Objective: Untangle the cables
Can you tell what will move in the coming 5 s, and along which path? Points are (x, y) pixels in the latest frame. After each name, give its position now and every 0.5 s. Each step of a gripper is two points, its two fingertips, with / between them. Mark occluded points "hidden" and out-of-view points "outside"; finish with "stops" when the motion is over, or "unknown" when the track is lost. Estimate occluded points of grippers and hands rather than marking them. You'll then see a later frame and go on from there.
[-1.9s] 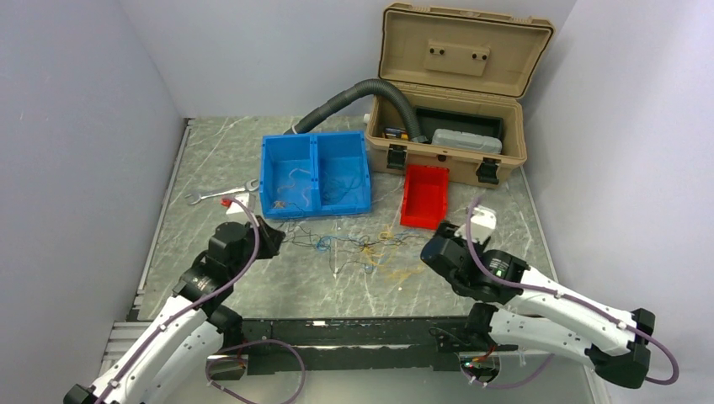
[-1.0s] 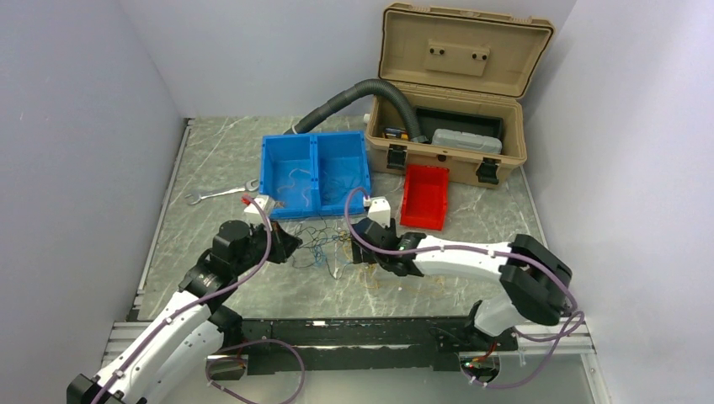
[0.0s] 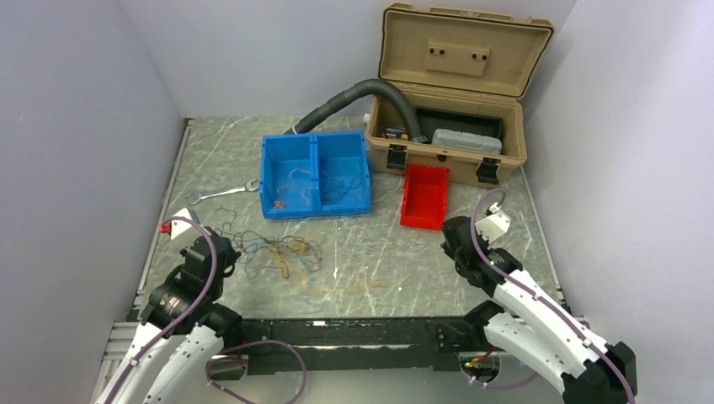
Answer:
black cable: (259, 246) (288, 250) (294, 252) (295, 252) (295, 252) (300, 248) (310, 242) (299, 248) (293, 247) (313, 252) (327, 257)
yellow cable: (303, 264) (311, 266) (312, 267) (312, 267) (312, 267) (335, 269) (375, 270) (393, 260) (378, 268) (377, 273) (374, 281)
blue cable: (268, 251) (279, 247) (281, 251) (281, 252) (281, 252) (295, 249) (321, 245) (284, 252) (351, 268) (361, 272) (361, 272)
robot's left gripper: (227, 239)/(227, 239) (274, 228)/(274, 228) (285, 231)/(285, 231) (282, 231)/(282, 231) (278, 232)/(278, 232) (274, 229)/(274, 229) (252, 228)/(252, 228) (219, 233)/(219, 233) (236, 229)/(236, 229) (278, 230)/(278, 230) (284, 228)/(284, 228)
robot's right gripper: (451, 238)/(457, 243) (438, 232)/(442, 234) (419, 231)/(439, 236) (344, 271)/(364, 262) (308, 255)/(324, 246) (326, 246)/(335, 243) (401, 248)/(402, 248) (460, 237)/(461, 238) (472, 235)/(472, 236) (461, 221)/(462, 221) (432, 229)/(455, 235)

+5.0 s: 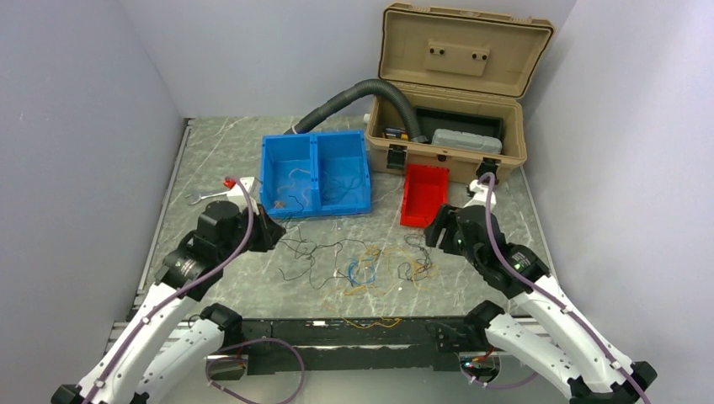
black cable: (328, 258) (328, 260) (325, 261) (324, 261) (324, 261) (323, 261) (323, 259) (331, 248) (341, 235) (345, 241) (346, 249)
yellow cable: (374, 281) (374, 283) (374, 283) (374, 283) (374, 283) (374, 283) (374, 283) (376, 282) (383, 278) (389, 277) (393, 278)
blue cable: (361, 272) (361, 272) (361, 272) (361, 272) (361, 272) (361, 272) (361, 272) (361, 272) (368, 271) (382, 269) (393, 268)
robot's left gripper: (284, 229)/(284, 229) (300, 234)/(300, 234) (304, 234)/(304, 234) (302, 235)/(302, 235) (300, 234)/(300, 234) (300, 234)/(300, 234) (300, 232)/(300, 232) (269, 221)/(269, 221) (256, 226)/(256, 226) (267, 224)/(267, 224) (298, 226)/(298, 226)
robot's right gripper: (426, 230)/(449, 234) (353, 253)/(369, 237) (337, 259)/(347, 238) (340, 256)/(351, 232) (345, 269)/(355, 236) (340, 269)/(346, 237) (331, 257)/(331, 255) (362, 232)/(362, 231) (427, 225)/(427, 225) (427, 223)/(452, 230) (378, 238)/(404, 226)

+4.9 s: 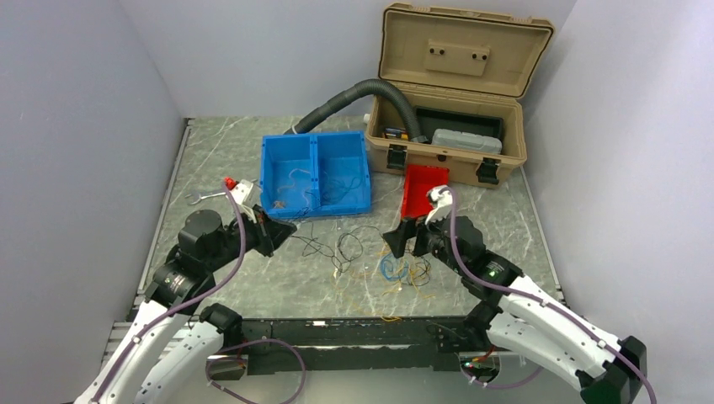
black cable: (346, 249) (348, 250) (352, 250) (359, 248) (366, 242) (373, 232) (381, 218) (376, 224) (360, 225) (344, 227) (338, 230)
yellow cable: (393, 278) (393, 278) (393, 278) (393, 277) (394, 276) (395, 274) (396, 272) (385, 269) (363, 260) (351, 260) (349, 261)
blue cable: (393, 268) (393, 268) (393, 268) (393, 268) (393, 268) (393, 267) (394, 267) (383, 269) (353, 266) (339, 264) (338, 265)
robot's left gripper: (296, 226)/(296, 226) (311, 227)/(311, 227) (317, 227)/(317, 227) (315, 225)/(317, 229) (313, 223)/(326, 237) (343, 237)/(356, 257) (360, 224)/(378, 240) (348, 211)/(348, 211) (309, 201)/(309, 201) (275, 225)/(275, 225) (310, 228)/(310, 228)
robot's right gripper: (384, 234)/(411, 225) (348, 246)/(362, 226) (326, 244)/(337, 226) (346, 217)/(346, 217) (358, 207)/(358, 207) (368, 172)/(368, 172) (378, 152)/(379, 152) (429, 150)/(430, 150) (442, 174)/(443, 174) (473, 179)/(474, 179) (431, 189)/(437, 189)

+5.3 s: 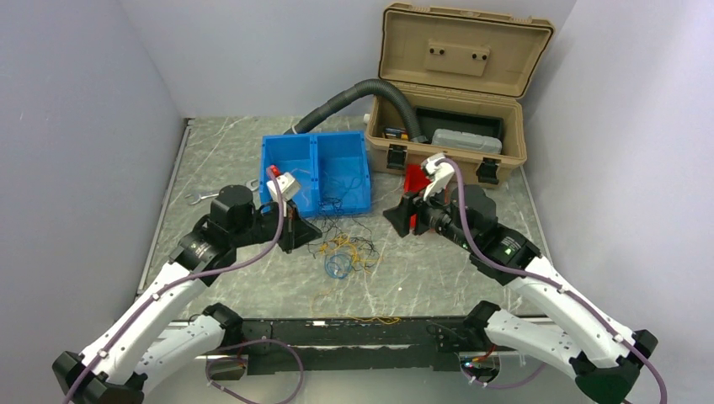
black cable: (341, 232) (349, 237) (350, 239) (350, 239) (350, 239) (351, 239) (356, 238) (360, 235) (388, 240) (384, 235) (383, 233)
robot's left gripper: (321, 233)/(321, 233) (332, 244)/(332, 244) (336, 248)/(336, 248) (337, 249)/(337, 249) (338, 248)/(338, 248) (337, 248)/(337, 248) (322, 228)/(322, 228) (293, 213)/(293, 213) (268, 225)/(278, 225) (324, 220)/(344, 235) (358, 199)/(375, 216)
robot's right gripper: (384, 211)/(403, 201) (359, 225)/(375, 207) (357, 217)/(372, 199) (352, 217)/(366, 199) (352, 216)/(366, 198) (344, 232)/(352, 215) (367, 211)/(367, 210) (431, 198)/(431, 198) (493, 187)/(493, 187) (488, 146)/(489, 146) (480, 120)/(481, 120)

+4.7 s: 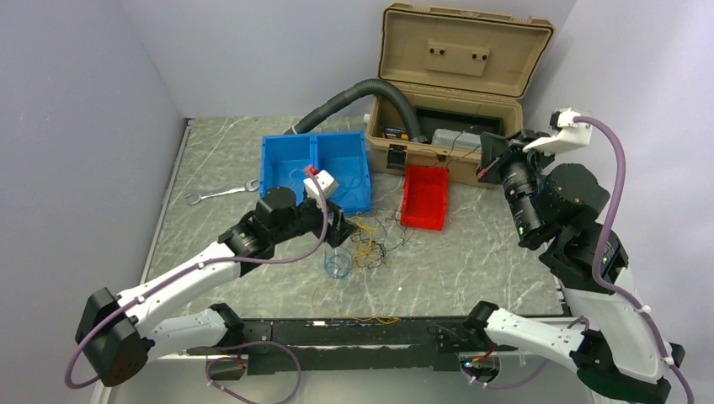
black cable: (383, 233) (383, 232) (382, 232) (380, 233) (379, 236) (380, 235) (382, 232) (381, 232) (375, 231) (344, 232) (340, 236)
yellow cable: (359, 259) (361, 266) (361, 265) (361, 261) (361, 257) (363, 256) (368, 255) (369, 256) (368, 246) (350, 232) (345, 236)
blue cable: (338, 263) (338, 263) (338, 263) (338, 263) (338, 263) (338, 263) (338, 263) (338, 263) (341, 261) (347, 243) (352, 245)
robot's left gripper: (339, 208)/(357, 226) (366, 200)/(381, 217) (373, 200)/(387, 216) (387, 205)/(387, 205) (356, 153)/(359, 157) (361, 185)/(380, 209) (380, 188)/(396, 212) (393, 203)/(399, 212) (387, 183)/(387, 183) (358, 182)/(358, 182) (336, 170)/(336, 170)
robot's right gripper: (483, 133)/(483, 133) (479, 119)/(480, 119) (459, 123)/(460, 123) (443, 131)/(444, 131) (480, 157)/(481, 157) (483, 125)/(483, 125) (477, 104)/(477, 104) (482, 100)/(483, 100) (477, 134)/(478, 134) (456, 168)/(457, 168) (410, 189)/(411, 189)

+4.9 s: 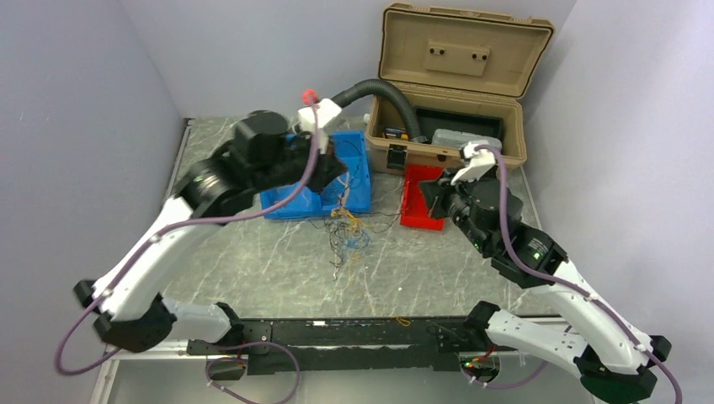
black cable: (346, 231) (314, 258) (301, 248) (303, 250) (299, 253) (295, 258) (290, 262) (295, 263) (316, 256) (332, 255) (333, 257)
yellow cable: (350, 230) (322, 263) (311, 252) (311, 252) (314, 252) (314, 254) (309, 254) (317, 254) (364, 272) (385, 271) (387, 272)
blue cable: (355, 241) (338, 262) (337, 260) (336, 260) (333, 261) (331, 264) (327, 270) (324, 273) (333, 274) (342, 269) (344, 270)
robot's left gripper: (347, 168)/(347, 168) (310, 198)/(310, 198) (286, 186)/(286, 186) (292, 185)/(292, 185) (307, 197)/(307, 197) (313, 201)/(313, 201) (318, 200)/(318, 200) (320, 195)/(320, 195) (283, 169)/(283, 169) (266, 161)/(266, 161) (269, 149)/(269, 149)
robot's right gripper: (420, 182)/(421, 182) (345, 219)/(345, 219) (332, 233)/(333, 232) (333, 254)/(347, 236) (322, 239)/(336, 217) (300, 236)/(312, 211) (289, 238)/(297, 217) (299, 231)/(299, 230) (376, 241)/(377, 241) (396, 215)/(424, 210) (349, 236)/(369, 216)

